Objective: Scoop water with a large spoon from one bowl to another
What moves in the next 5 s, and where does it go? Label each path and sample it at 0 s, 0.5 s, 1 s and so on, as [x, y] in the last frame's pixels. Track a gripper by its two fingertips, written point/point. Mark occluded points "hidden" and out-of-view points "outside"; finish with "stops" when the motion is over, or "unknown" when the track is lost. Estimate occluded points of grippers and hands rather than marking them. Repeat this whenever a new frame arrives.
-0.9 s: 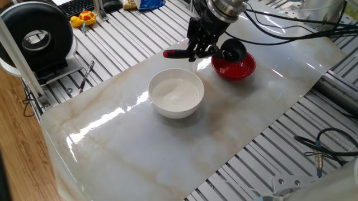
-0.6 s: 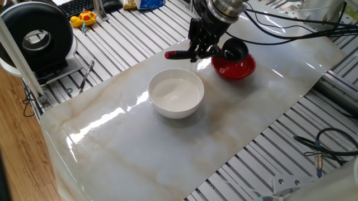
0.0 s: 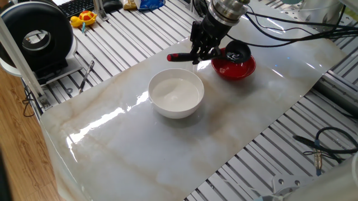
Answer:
black ladle with red-tipped handle: [215, 54] [213, 59] [212, 61] [212, 63] [213, 65] [215, 66] [216, 67] stops
gripper: [193, 61]/[192, 61] [191, 65]/[191, 65] [191, 67]/[191, 66] [190, 68]/[190, 68] [191, 70]/[191, 70] [194, 72]/[193, 71] [197, 76]/[193, 68] [200, 76]/[193, 63] [206, 70]/[198, 56] [207, 58]/[207, 58] [208, 55]/[208, 55]

